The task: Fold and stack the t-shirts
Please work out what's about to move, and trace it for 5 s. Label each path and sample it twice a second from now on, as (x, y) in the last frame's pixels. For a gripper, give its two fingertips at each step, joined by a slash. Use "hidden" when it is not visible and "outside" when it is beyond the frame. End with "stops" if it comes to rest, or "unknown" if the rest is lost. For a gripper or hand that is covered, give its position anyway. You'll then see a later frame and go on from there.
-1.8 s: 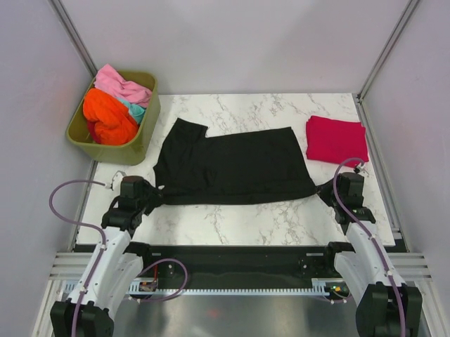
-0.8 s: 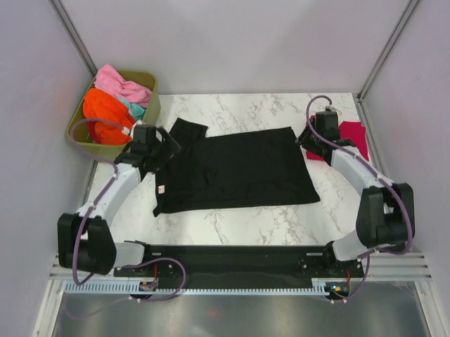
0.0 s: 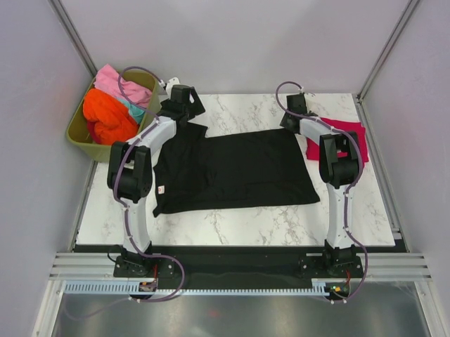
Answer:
robot's left gripper: (182, 116)/(200, 107) (179, 112)/(197, 103) (175, 115)/(192, 106) (173, 117)/(190, 109) (174, 118)/(189, 111) (174, 122)/(185, 117) (177, 121)/(180, 119) (179, 119)/(179, 119) (179, 120)/(179, 120) (176, 119)/(176, 119) (171, 122)/(171, 122)
robot's right gripper: (287, 124)/(296, 128) (287, 123)/(295, 126) (290, 126)/(295, 128) (293, 130)/(293, 130) (293, 130)/(293, 130) (293, 130)/(293, 130) (293, 130)/(293, 130) (293, 130)/(293, 130) (295, 129)/(295, 129) (298, 129)/(298, 129) (300, 126)/(300, 126)

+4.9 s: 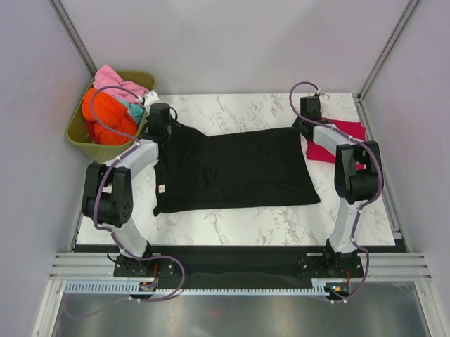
black t-shirt: (231, 170) (232, 172) (233, 175) (236, 178) (236, 180) stops
robot's left gripper: (171, 121)/(171, 121) (169, 130)/(169, 130) (168, 138)/(168, 138) (170, 150)/(170, 150) (166, 156)/(166, 156) (163, 164)/(163, 164) (162, 168)/(162, 168) (159, 173)/(166, 170) (160, 176)/(170, 172) (168, 162)/(172, 160) (166, 162)/(166, 162)
robot's right gripper: (300, 126)/(300, 126) (301, 130)/(301, 130) (304, 134)/(304, 134) (307, 139)/(307, 139) (308, 147)/(308, 147) (309, 154)/(309, 154) (310, 157)/(312, 158) (311, 152)/(316, 156) (254, 149)/(261, 150) (202, 166)/(207, 165) (193, 163)/(198, 162)

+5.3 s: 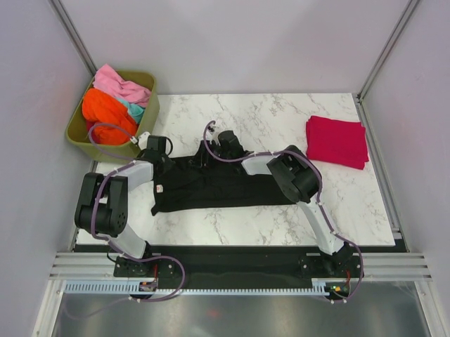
black t-shirt: (235, 181) (234, 182) (235, 180) (237, 175) (239, 170) stops
robot's left gripper: (167, 165)/(167, 165) (165, 168)/(165, 168) (167, 168)/(167, 168) (172, 158)/(174, 157) (192, 133)/(196, 132) (191, 134)/(193, 133) (192, 141)/(192, 141) stops
robot's right gripper: (190, 164)/(196, 164) (188, 169)/(195, 167) (196, 160)/(204, 160) (200, 152)/(208, 153) (214, 142)/(222, 144) (209, 146)/(220, 145) (209, 148)/(217, 148) (209, 149)/(218, 146) (203, 137)/(212, 135) (205, 146)/(211, 144) (209, 147)/(209, 147)

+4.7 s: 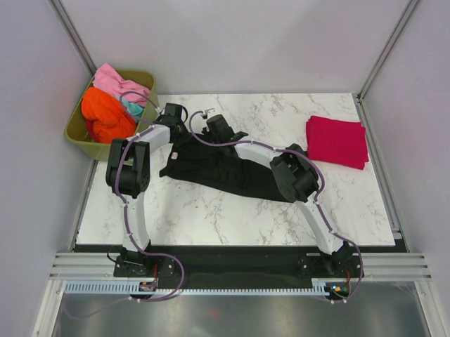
robot's right gripper: (208, 147)/(210, 146) (209, 150)/(209, 150) (212, 159)/(213, 158) (207, 164)/(215, 160) (196, 150)/(205, 148) (195, 151)/(203, 150) (193, 150)/(201, 148) (187, 150)/(194, 149) (184, 156)/(190, 155) (182, 175)/(186, 174) (185, 169)/(187, 167)

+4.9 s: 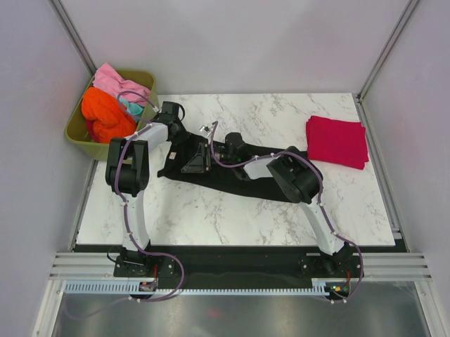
black t-shirt: (238, 168) (238, 168) (238, 169) (238, 169) (238, 169) (238, 169) (236, 168) (230, 170) (218, 179) (214, 186) (216, 187)
robot's left gripper: (186, 141)/(187, 140) (186, 141)/(187, 140) (185, 142)/(187, 140) (173, 145)/(180, 141) (177, 145)/(185, 141) (185, 150)/(189, 147) (183, 147)/(188, 143) (187, 139)/(192, 135) (206, 132)/(211, 130) (226, 128)/(231, 127) (222, 130)/(236, 126)
robot's right gripper: (183, 172)/(185, 170) (185, 174)/(191, 172) (186, 173)/(196, 168) (223, 146)/(238, 145) (291, 144)/(299, 150) (302, 147)/(308, 150) (304, 156)/(308, 158) (292, 175)/(297, 178) (241, 233)/(251, 234) (232, 200)/(254, 201) (248, 164)/(260, 167)

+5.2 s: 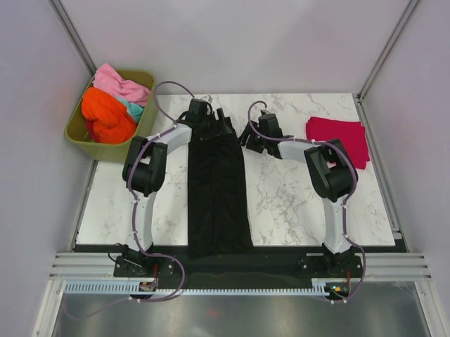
black t-shirt: (218, 188) (218, 186) (220, 184) (225, 177) (228, 172) stops
robot's left gripper: (217, 136)/(231, 132) (211, 126)/(227, 122) (182, 139)/(197, 131) (193, 142)/(204, 135) (203, 137)/(206, 135) (198, 141)/(208, 133) (193, 164)/(205, 156) (186, 193)/(199, 187) (186, 214)/(198, 209) (191, 220)/(202, 216) (196, 223)/(204, 220)
robot's right gripper: (237, 143)/(247, 147) (228, 132)/(238, 136) (238, 130)/(238, 130) (254, 126)/(254, 126) (255, 124)/(255, 124) (253, 118)/(259, 122) (256, 150)/(264, 154) (265, 190)/(276, 193) (258, 216)/(269, 216) (260, 228)/(271, 227) (256, 231)/(259, 231)

